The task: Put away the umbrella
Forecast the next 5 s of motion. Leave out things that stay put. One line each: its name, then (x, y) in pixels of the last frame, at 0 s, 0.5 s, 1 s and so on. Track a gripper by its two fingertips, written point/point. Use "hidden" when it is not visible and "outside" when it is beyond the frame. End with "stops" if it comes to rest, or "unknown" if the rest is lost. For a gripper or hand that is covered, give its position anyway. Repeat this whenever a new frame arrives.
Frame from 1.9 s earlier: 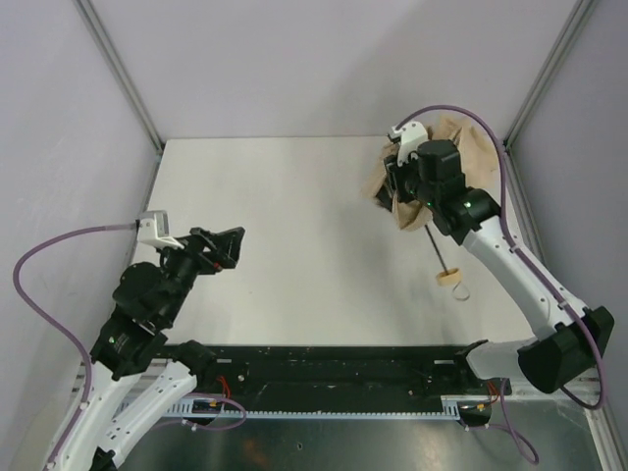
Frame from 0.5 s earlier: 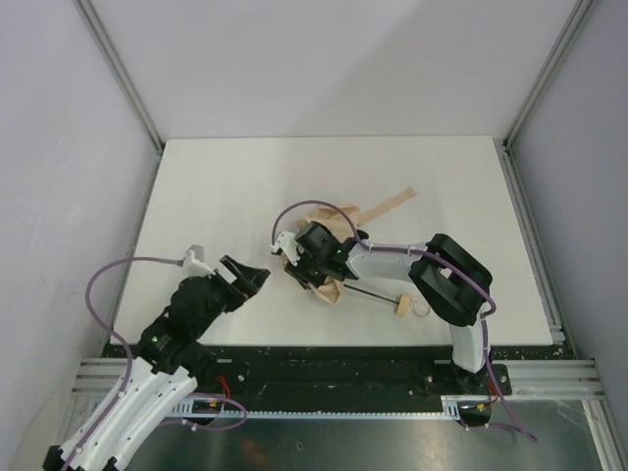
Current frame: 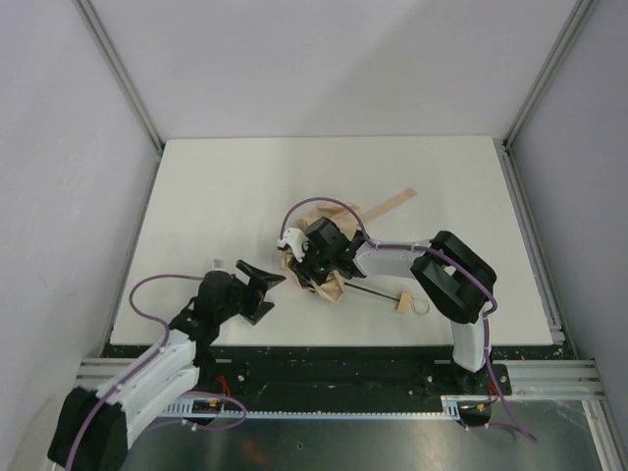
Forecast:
robot's left gripper: (272, 302)/(282, 277) (281, 291)/(290, 267) (291, 277)/(301, 256) (292, 274)/(301, 254) (296, 266)/(302, 255) (294, 265)/(299, 259) (288, 267)/(293, 261) (286, 270)/(292, 263) (285, 274)/(290, 266) (281, 276)/(294, 260) (262, 282)/(278, 259)
robot's right gripper: (302, 286)/(305, 278) (302, 285)/(305, 278) (302, 286)/(305, 278) (302, 286)/(305, 279) (304, 287)/(307, 279) (307, 297)/(315, 280) (305, 285)/(322, 258) (298, 300)/(309, 274) (302, 283)/(306, 276) (301, 280)/(301, 280) (298, 280)/(299, 280)

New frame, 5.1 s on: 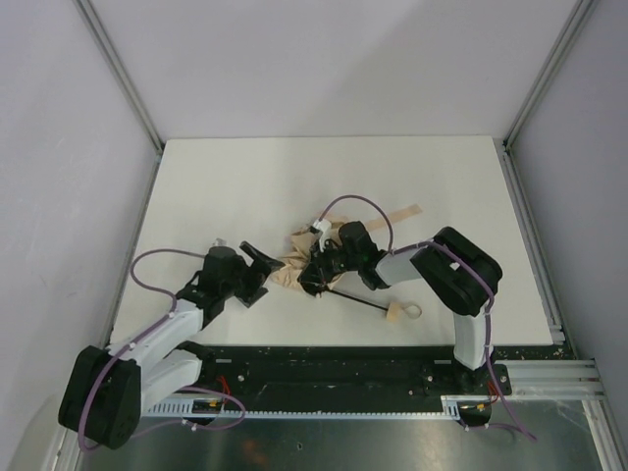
beige folding umbrella: (332, 266) (333, 267) (332, 269) (336, 270) (336, 270) (332, 270) (328, 272) (333, 274) (335, 274) (334, 277) (331, 280)
robot's left gripper: (266, 288)/(282, 264) (289, 293)/(298, 268) (292, 278)/(293, 278) (289, 277)/(289, 277) (289, 282)/(289, 282) (284, 281)/(284, 281) (262, 287)/(277, 260) (283, 307)/(296, 279) (299, 286)/(302, 278) (295, 286)/(297, 283) (290, 294)/(291, 291)
robot's right gripper: (300, 281)/(300, 280) (301, 286)/(301, 286) (300, 285)/(300, 285) (294, 306)/(311, 282) (295, 294)/(311, 272) (295, 288)/(298, 284) (296, 294)/(299, 291) (303, 295)/(306, 293) (305, 292)/(308, 290) (295, 305)/(314, 283) (300, 304)/(314, 281)

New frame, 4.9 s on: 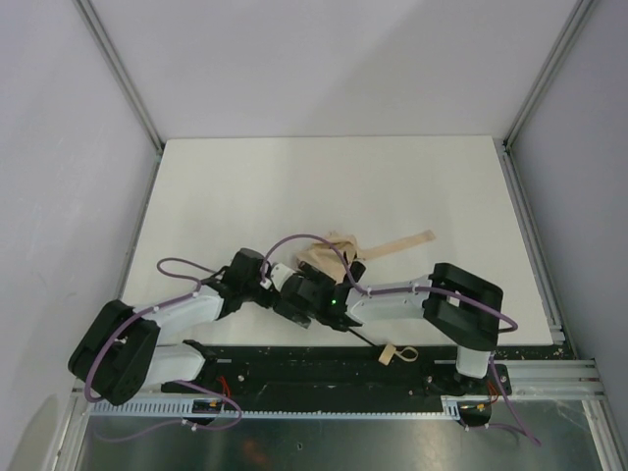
beige folding umbrella: (332, 280) (328, 280) (327, 277) (330, 278) (330, 281) (329, 282) (329, 280) (327, 278) (325, 274) (323, 272) (322, 269)
robot's left gripper: (290, 294)/(292, 290) (281, 301)/(289, 283) (269, 299)/(282, 271) (280, 295)/(294, 268) (289, 282)/(295, 270) (290, 279)/(294, 271) (290, 281)/(293, 273) (290, 283)/(293, 275) (285, 282)/(289, 273) (255, 283)/(265, 255) (269, 290)/(280, 264)
robot's right gripper: (300, 308)/(316, 282) (299, 298)/(301, 294) (295, 289)/(298, 286) (300, 289)/(301, 288) (300, 291)/(301, 290) (297, 291)/(308, 282) (294, 299)/(305, 269) (300, 297)/(305, 281) (300, 287)/(301, 282) (296, 280)/(299, 274) (293, 277)/(295, 273)

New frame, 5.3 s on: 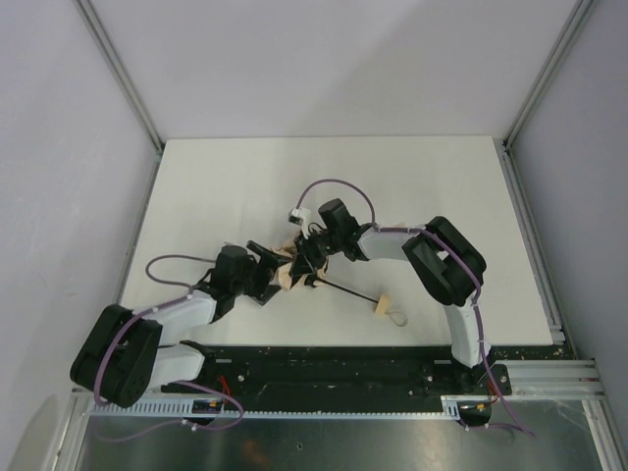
beige folding umbrella: (321, 268) (320, 268) (320, 269) (328, 266) (327, 264) (326, 261) (327, 261) (333, 259) (338, 261) (335, 262) (327, 266)
robot's left gripper: (279, 286)/(290, 259) (282, 273)/(289, 257) (291, 261)/(291, 261) (287, 273)/(287, 273) (280, 277)/(290, 261) (276, 270)/(289, 245) (288, 258)/(298, 243) (298, 251)/(298, 251) (298, 255)/(298, 255) (297, 259)/(297, 259) (273, 278)/(288, 258)
robot's right gripper: (293, 277)/(295, 273) (294, 276)/(297, 273) (299, 270)/(303, 266) (294, 288)/(308, 271) (303, 266)/(306, 263) (305, 266)/(306, 265) (307, 263)/(308, 262) (296, 279)/(312, 263) (300, 284)/(318, 261) (310, 274)/(317, 266) (298, 278)/(300, 276)

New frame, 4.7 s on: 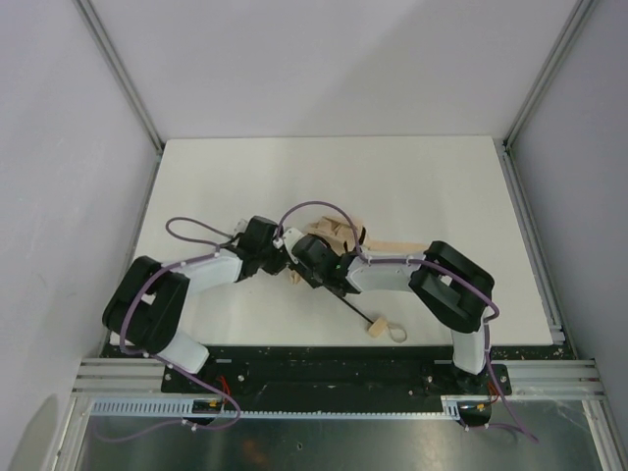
beige folding umbrella: (334, 262) (326, 270) (326, 280) (326, 285) (327, 282) (323, 280) (320, 273) (322, 269) (325, 270) stops
robot's left gripper: (291, 261)/(291, 261) (272, 283)/(290, 260) (288, 277)/(290, 273) (287, 281)/(289, 277) (286, 282)/(288, 277) (280, 281)/(283, 276) (270, 288)/(280, 262) (268, 286)/(281, 260) (286, 284)/(297, 259) (291, 267)/(293, 262) (289, 270)/(292, 261)
robot's right gripper: (309, 274)/(310, 273) (295, 285)/(297, 283) (300, 291)/(301, 290) (292, 292)/(309, 272) (292, 299)/(307, 278) (295, 291)/(297, 288) (294, 282)/(297, 277) (296, 280)/(298, 276) (297, 280)/(298, 278) (299, 279)/(301, 277) (295, 276)/(312, 258)

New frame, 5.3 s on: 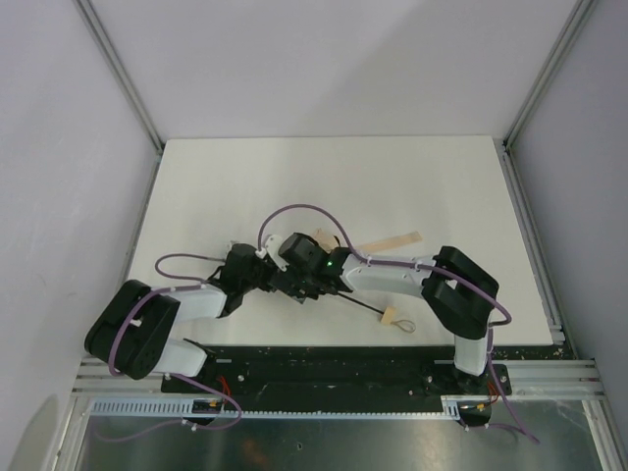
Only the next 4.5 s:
beige folding umbrella: (328, 274) (326, 275) (325, 280) (326, 285) (327, 289) (326, 290) (323, 291) (324, 292) (326, 299) (328, 304)
robot's left gripper: (289, 273)/(292, 264) (287, 275)/(291, 266) (279, 283)/(292, 258) (290, 279)/(300, 263) (293, 277)/(298, 268) (293, 280)/(298, 270) (290, 279)/(295, 269) (283, 286)/(296, 263) (287, 286)/(301, 265) (297, 276)/(301, 269)
robot's right gripper: (293, 290)/(307, 265) (298, 285)/(303, 278) (298, 282)/(301, 279) (298, 286)/(300, 285) (295, 284)/(310, 273) (293, 294)/(309, 276) (297, 291)/(301, 284) (297, 289)/(301, 284) (296, 292)/(298, 291) (298, 293)/(303, 291)

